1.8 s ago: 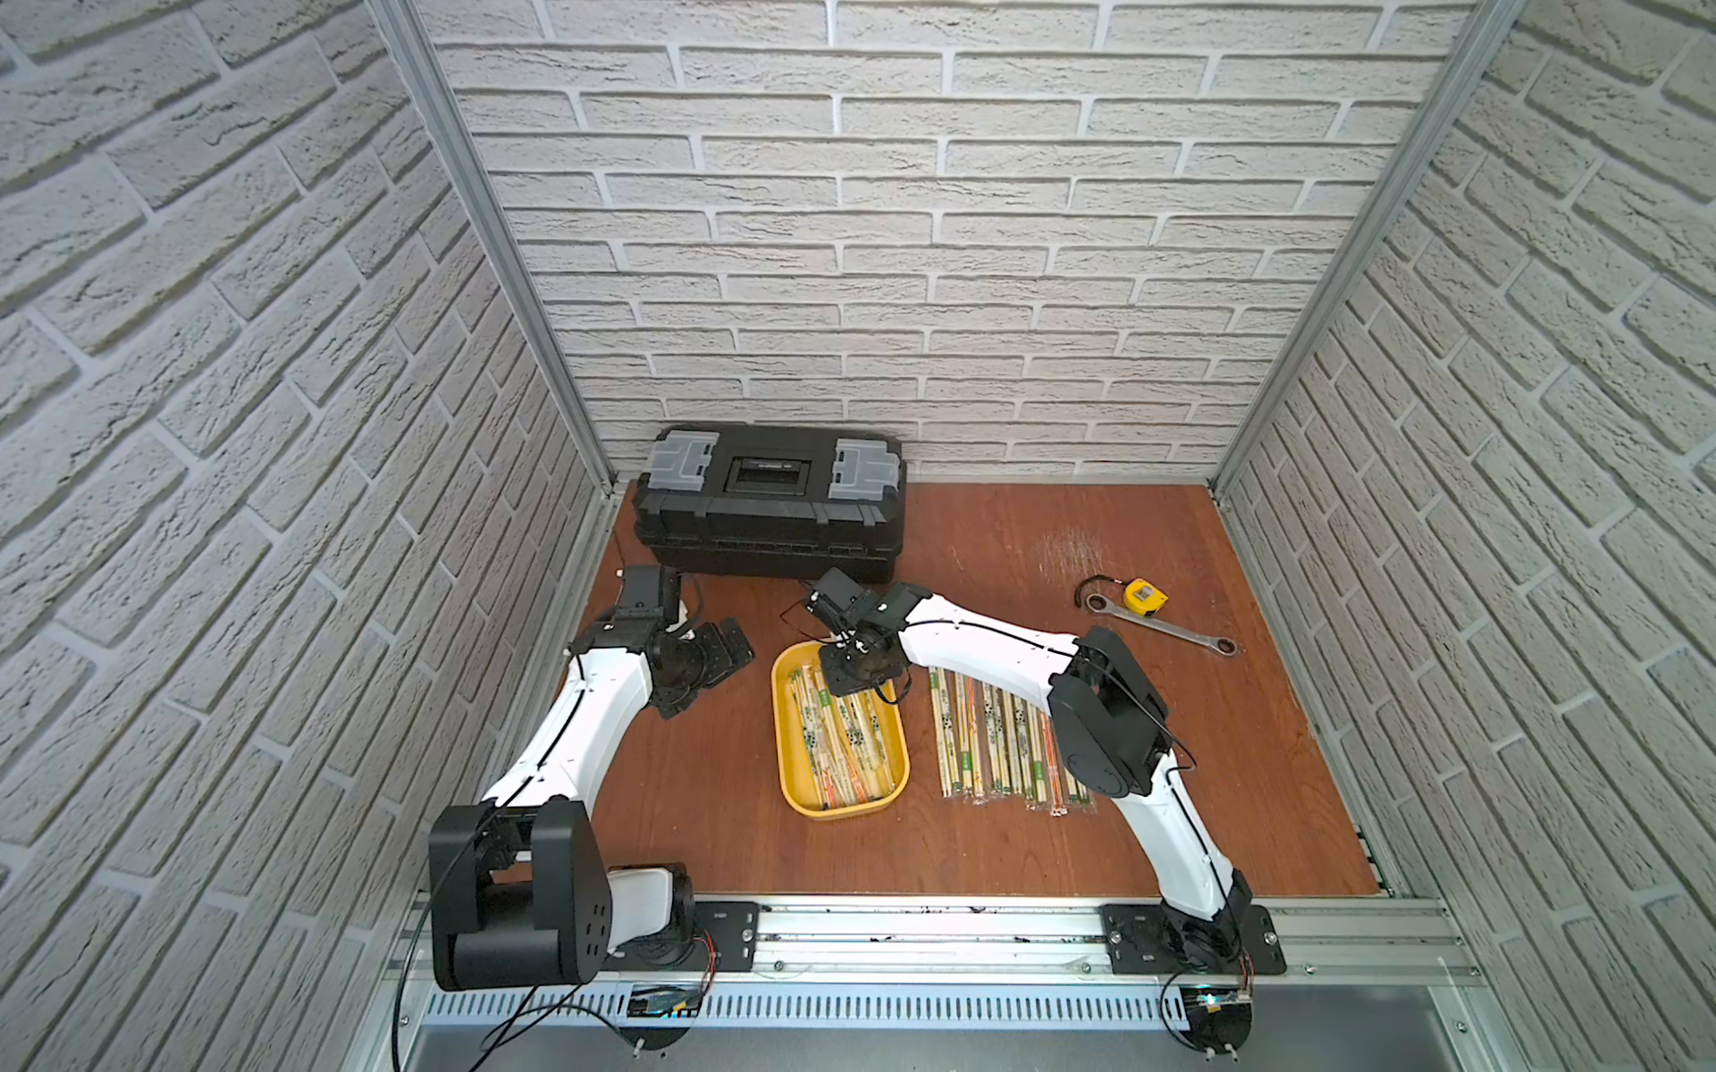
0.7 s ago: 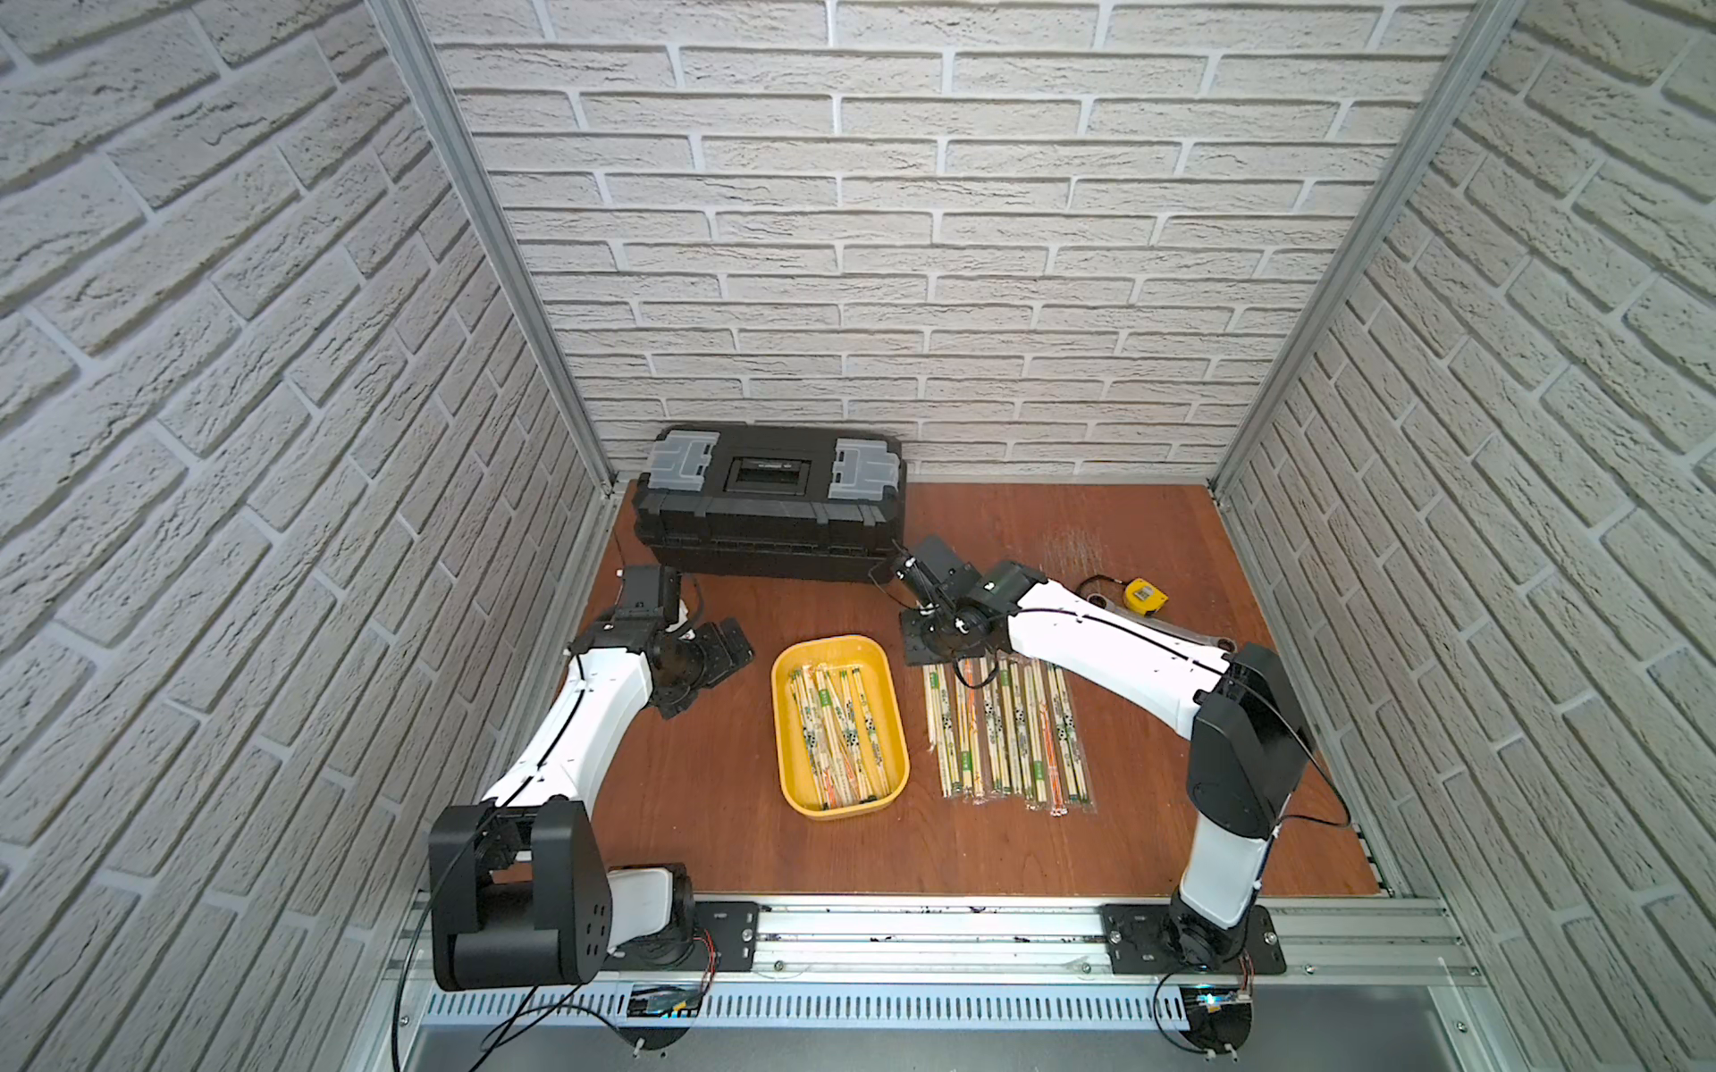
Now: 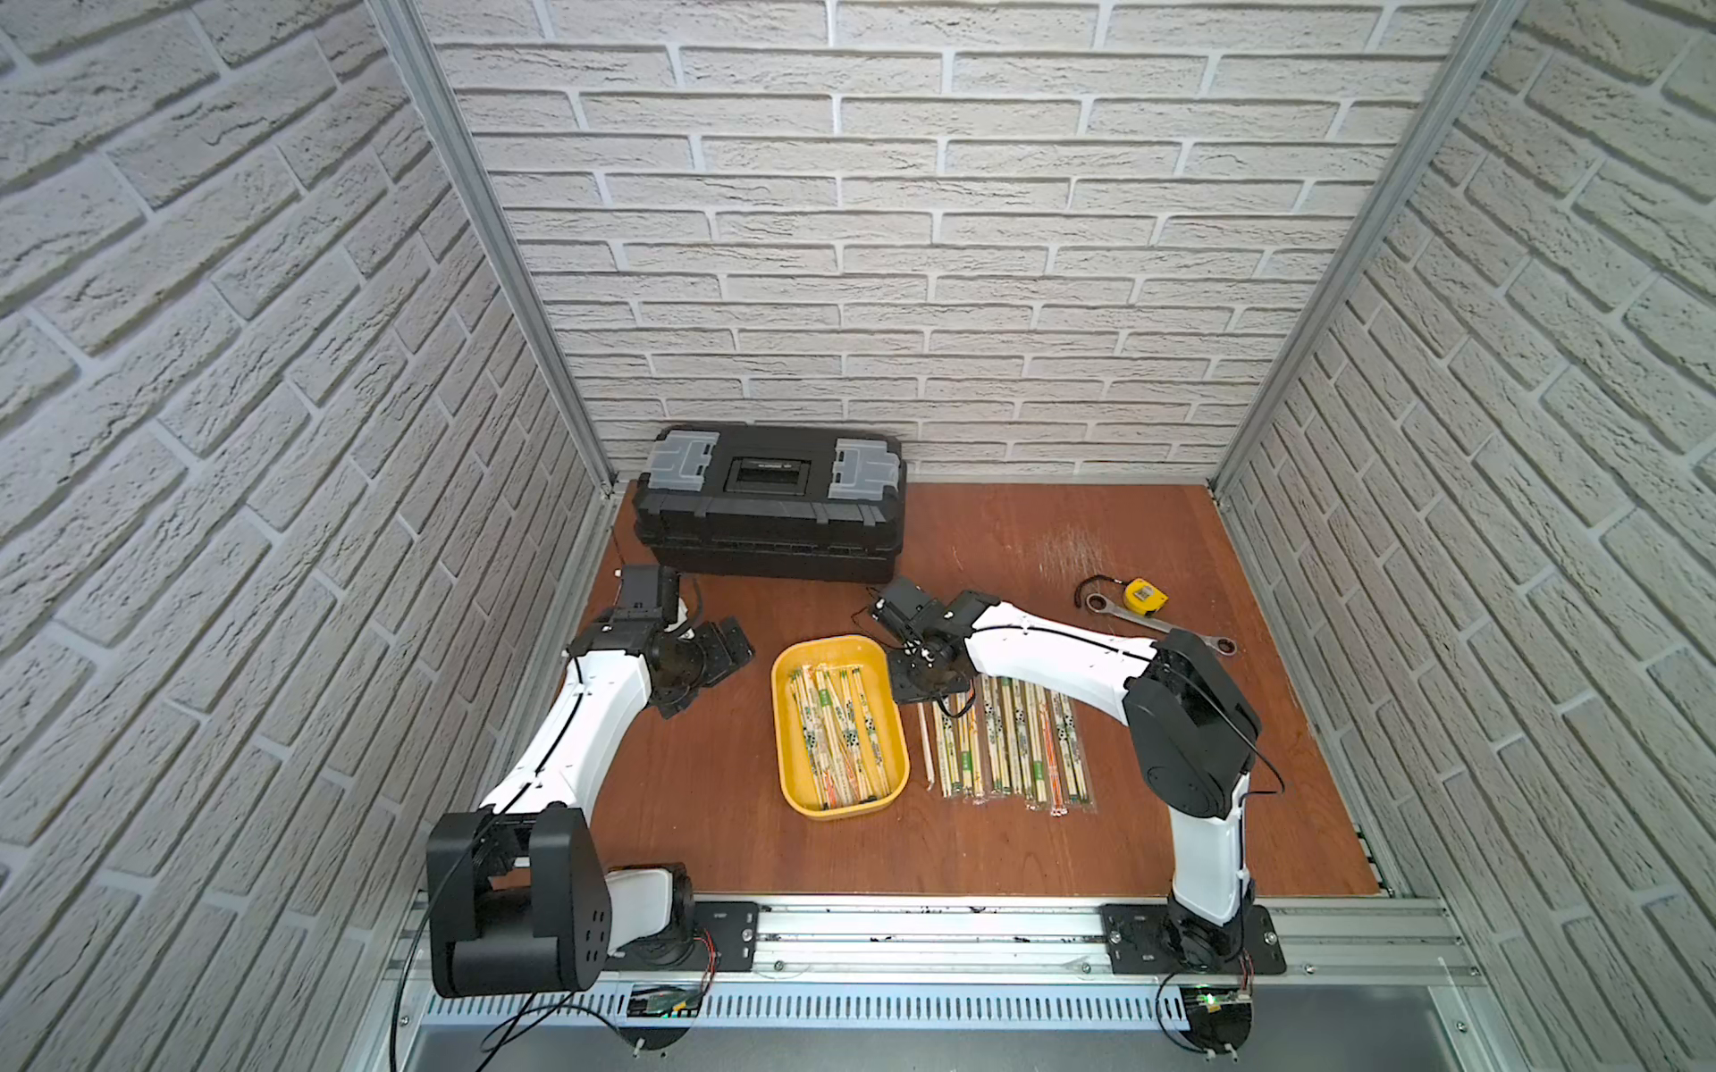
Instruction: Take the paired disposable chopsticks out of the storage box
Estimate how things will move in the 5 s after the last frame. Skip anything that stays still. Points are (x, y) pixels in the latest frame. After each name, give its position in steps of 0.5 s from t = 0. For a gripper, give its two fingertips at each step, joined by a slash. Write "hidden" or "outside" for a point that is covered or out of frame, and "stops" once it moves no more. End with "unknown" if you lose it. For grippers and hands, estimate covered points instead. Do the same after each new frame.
yellow storage box: (839, 726) (839, 726) (839, 726) (813, 733) (788, 741) (771, 746) stops
wrapped chopstick pair with red print: (845, 734) (845, 734) (845, 734) (820, 742) (795, 749) (779, 754) stops
wrapped chopstick pair: (850, 734) (850, 734) (850, 734) (826, 742) (803, 749) (787, 754) stops
wrapped chopstick pair: (837, 737) (837, 737) (837, 737) (814, 743) (791, 749) (778, 754) stops
wrapped chopstick pair with red end: (820, 740) (820, 740) (820, 740) (798, 746) (775, 752) (760, 757) stops
robot's left gripper: (700, 690)/(753, 652) (700, 690)/(753, 652) (706, 686)/(759, 648) (738, 693)/(795, 661) (753, 711)/(801, 687) (748, 725)/(786, 707) (756, 740)/(783, 731) (757, 747)/(779, 741) stops
robot's right gripper: (913, 689)/(918, 688) (912, 696)/(929, 693) (910, 699)/(928, 697) (854, 724)/(873, 720) (865, 732)/(884, 729) (833, 756)/(852, 751) (889, 731)/(907, 728) (924, 702)/(943, 702) (904, 692)/(936, 695) stops

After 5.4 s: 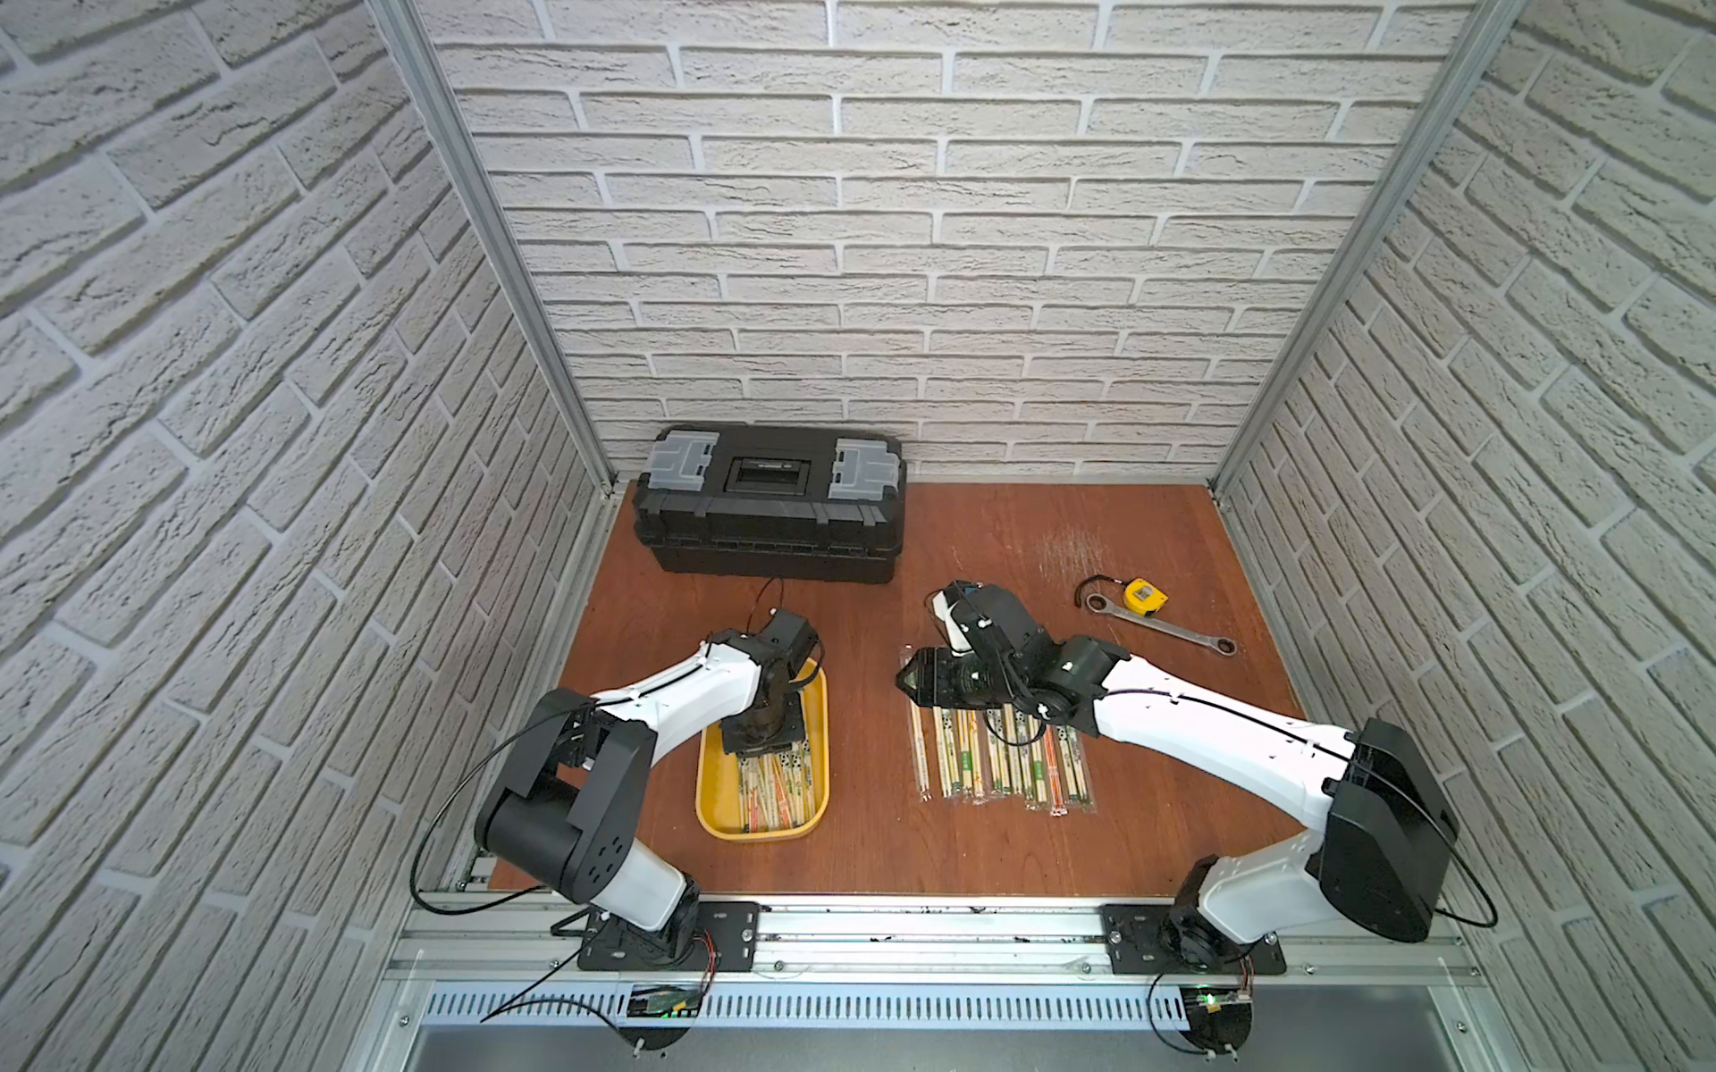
wrapped chopstick pair with red print: (775, 758) (775, 758) (773, 750) (772, 748) (772, 748) (772, 748) (772, 748) (772, 748) (772, 748) (772, 748) (778, 718)
robot's left gripper: (762, 750)/(776, 748) (767, 744)/(771, 744) (763, 706)/(768, 705) (766, 703)/(776, 701) (757, 718)/(775, 715) (748, 721)/(763, 718) (751, 723)/(767, 720) (759, 713)/(775, 710) (766, 709)/(783, 706) (777, 708)/(781, 707) (779, 663)/(784, 662)

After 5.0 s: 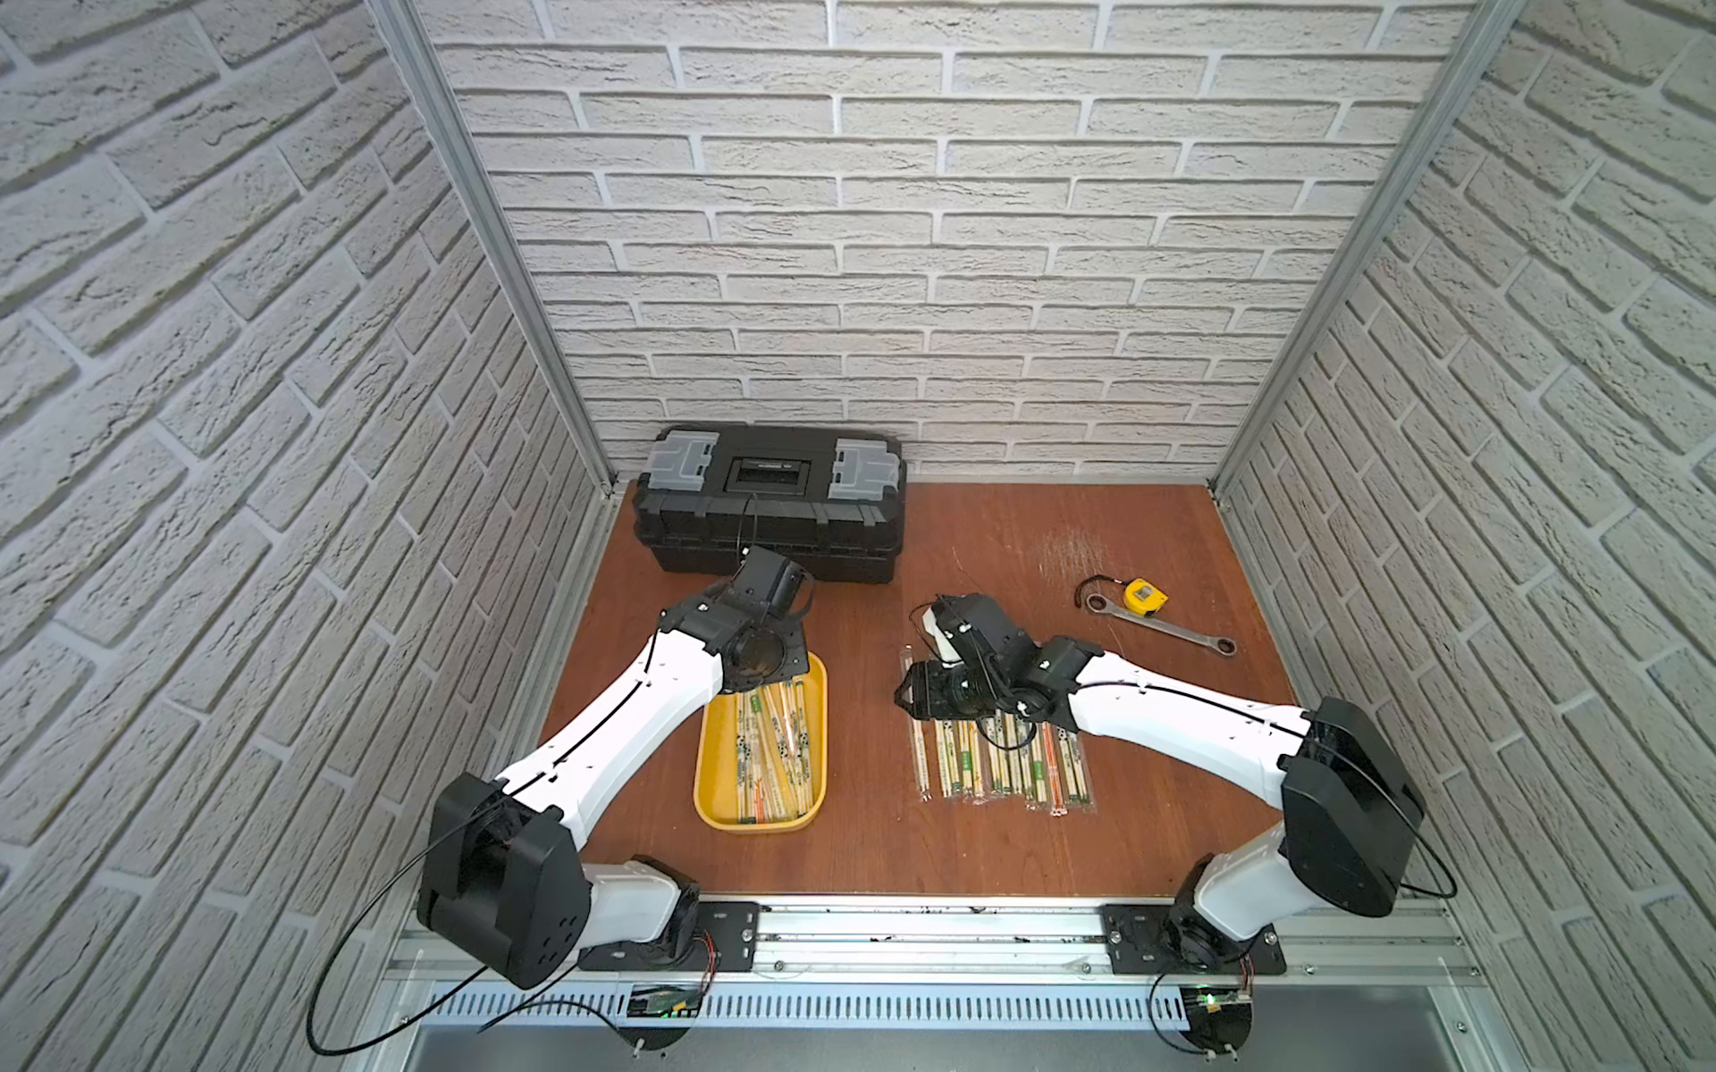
wrapped chopstick pair with red print: (778, 718) (852, 709) (893, 711) stops
robot's left gripper: (779, 663)/(784, 662) (861, 667)/(865, 666) (897, 698)/(902, 698) (899, 684)/(927, 681) (813, 670)/(847, 663) (759, 730)/(788, 723) (762, 738)/(783, 733) (760, 742)/(780, 737) (766, 743)/(775, 741) (767, 728)/(772, 727) (769, 692)/(774, 691)
robot's right gripper: (896, 698)/(928, 699) (939, 709)/(973, 710) (960, 728)/(995, 730) (955, 728)/(997, 731) (941, 733)/(990, 734) (892, 742)/(943, 738) stops

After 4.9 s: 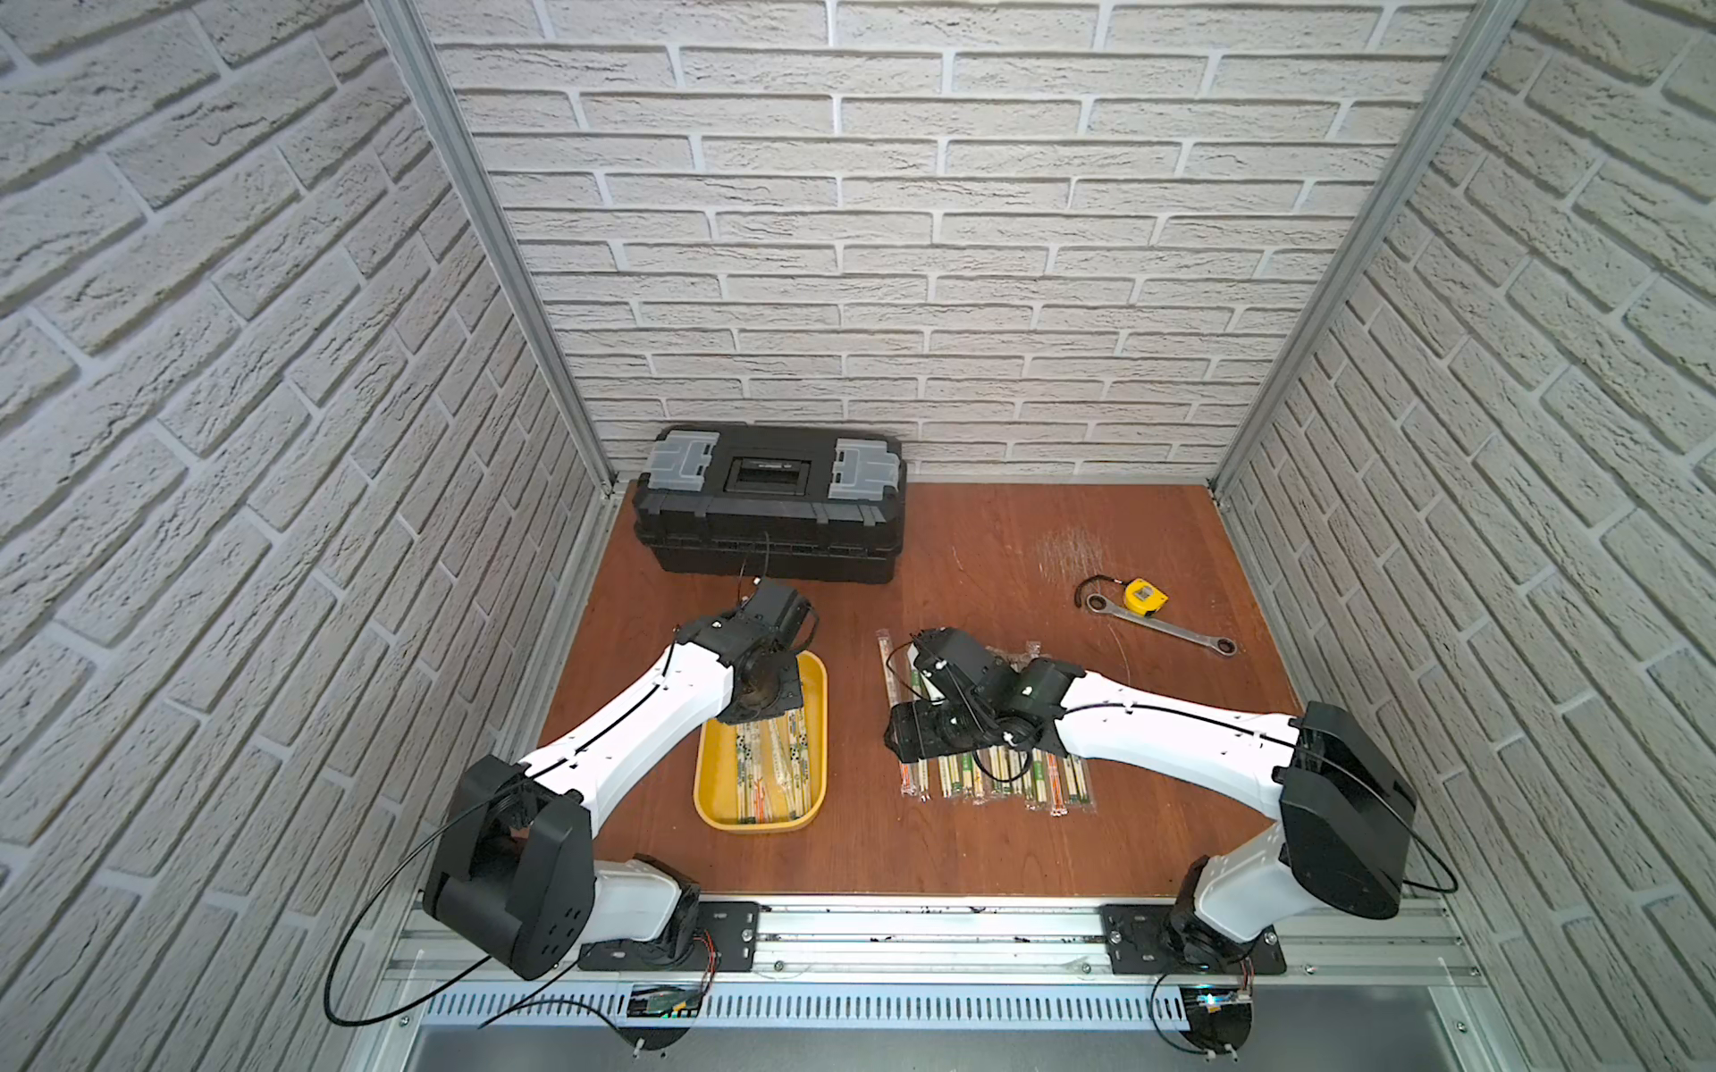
wrapped chopstick pair: (772, 729) (820, 694) (866, 702) (874, 705) stops
robot's left gripper: (767, 703)/(771, 702) (818, 667)/(823, 667) (864, 689)/(868, 689) (875, 700)/(882, 699) (876, 700)/(899, 699) (845, 669)/(875, 666) (760, 710)/(791, 703) (760, 728)/(783, 722) (762, 737)/(782, 732) (770, 731)/(778, 729) (770, 706)/(775, 706)
robot's right gripper: (885, 742)/(935, 733) (908, 729)/(959, 723) (940, 737)/(992, 733) (942, 738)/(993, 733) (940, 734)/(991, 730) (938, 736)/(989, 732) (924, 739)/(974, 736) (909, 739)/(959, 734) stops

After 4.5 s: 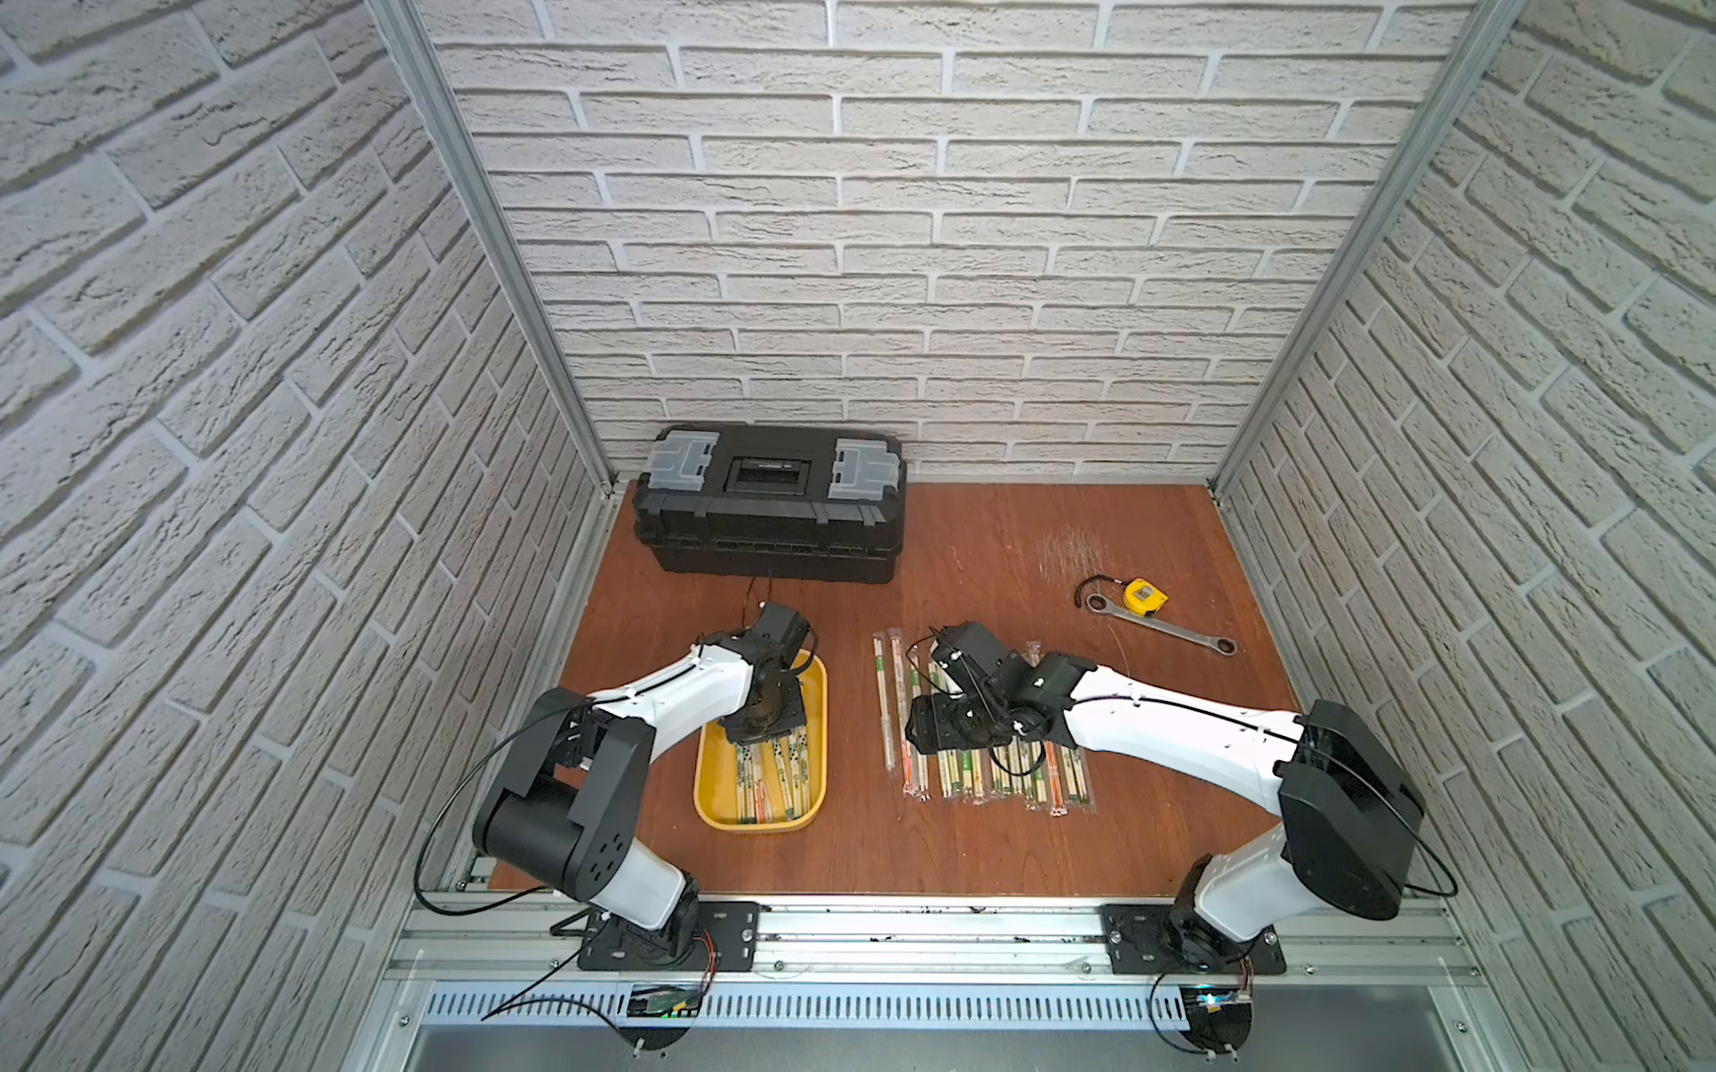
wrapped chopstick pair: (780, 750) (776, 725) (772, 699) (828, 683) (858, 699) stops
robot's left gripper: (770, 731)/(778, 729) (770, 706)/(775, 706) (763, 665)/(767, 665) (826, 649)/(830, 648) (856, 672)/(860, 672) (869, 679)/(873, 678) (863, 690)/(869, 689) (855, 690)/(882, 688) (838, 661)/(876, 656) (773, 666)/(813, 656) (742, 712)/(784, 700)
robot's right gripper: (906, 736)/(956, 731) (906, 735)/(956, 731) (906, 735)/(956, 730) (908, 733)/(957, 727) (926, 745)/(978, 740) (927, 745)/(991, 738) (938, 731)/(1002, 725) (956, 718)/(1023, 710) (995, 700)/(1064, 696) (996, 693)/(1066, 690) (948, 716)/(1012, 708)

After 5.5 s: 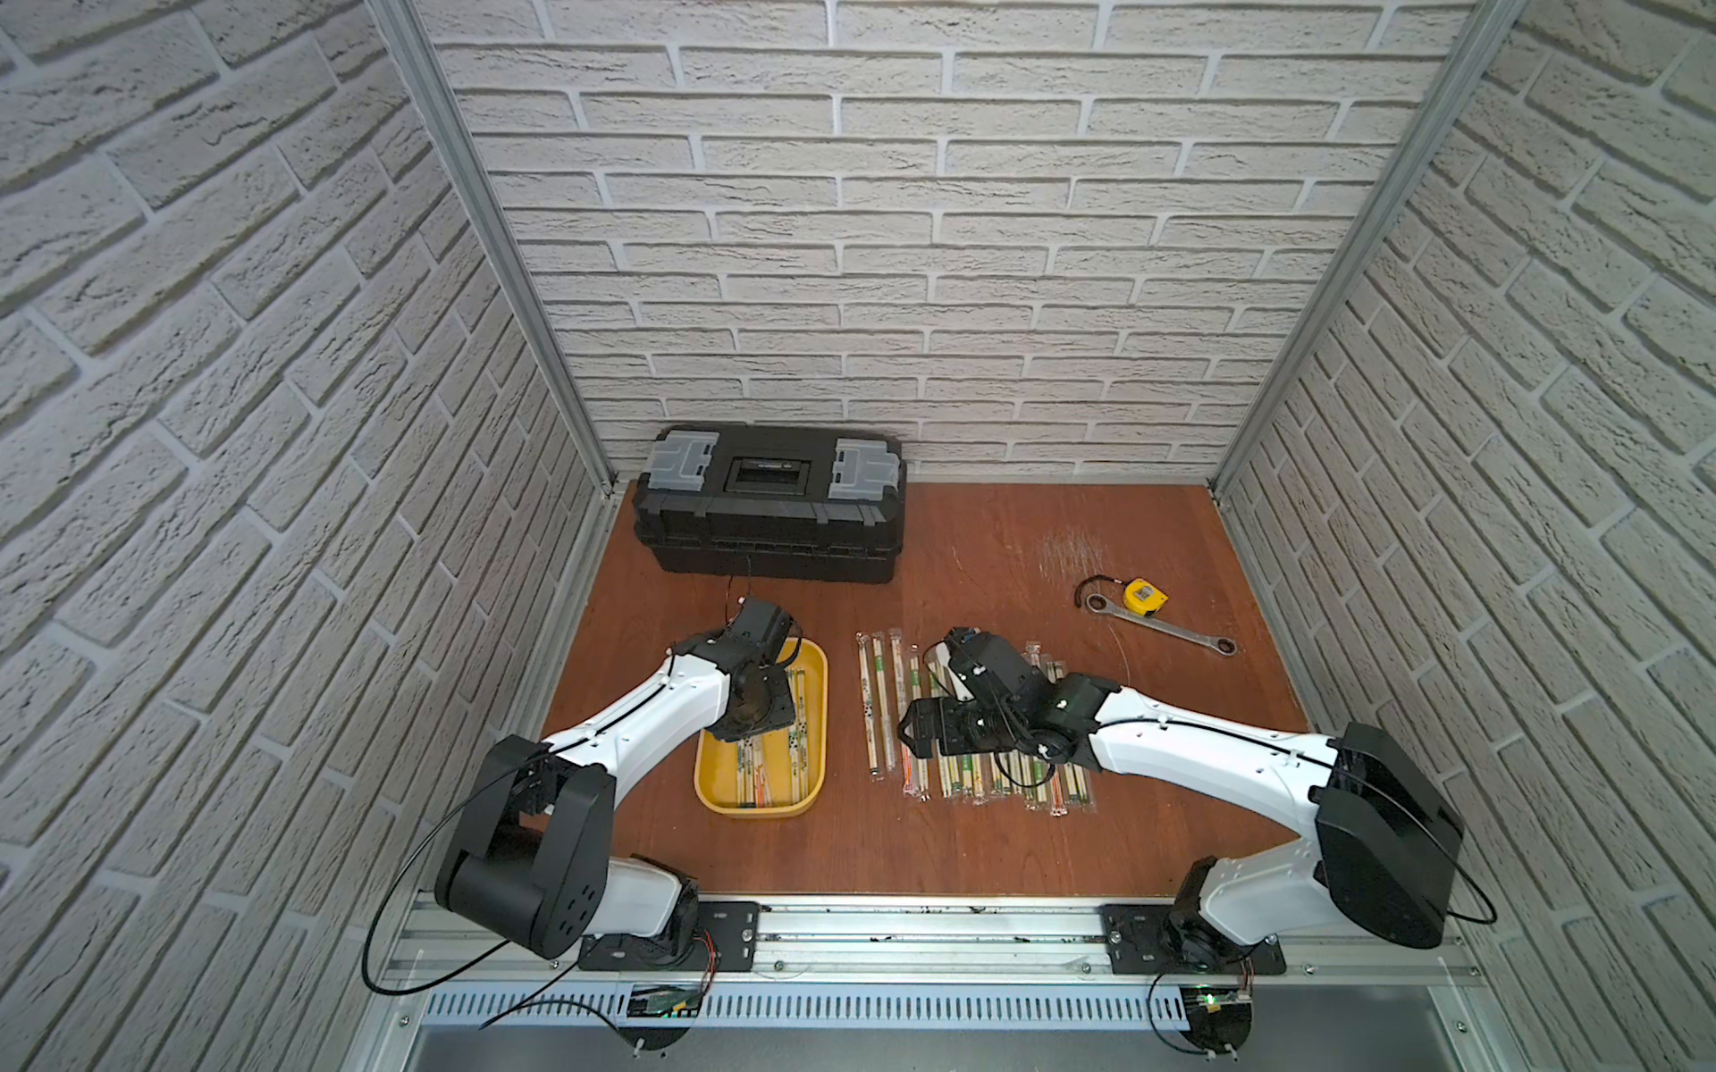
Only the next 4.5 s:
wrapped chopstick pair with red end: (756, 734) (756, 734) (761, 734) (765, 733) (775, 727) (815, 719) (855, 710) stops
robot's left gripper: (750, 725)/(779, 716) (752, 729)/(780, 721) (755, 730)/(777, 724) (762, 725)/(770, 723) (761, 705)/(768, 703) (809, 660)/(816, 659) (855, 687)/(861, 687) (851, 686)/(861, 685) (847, 672)/(869, 670) (769, 696)/(792, 691)

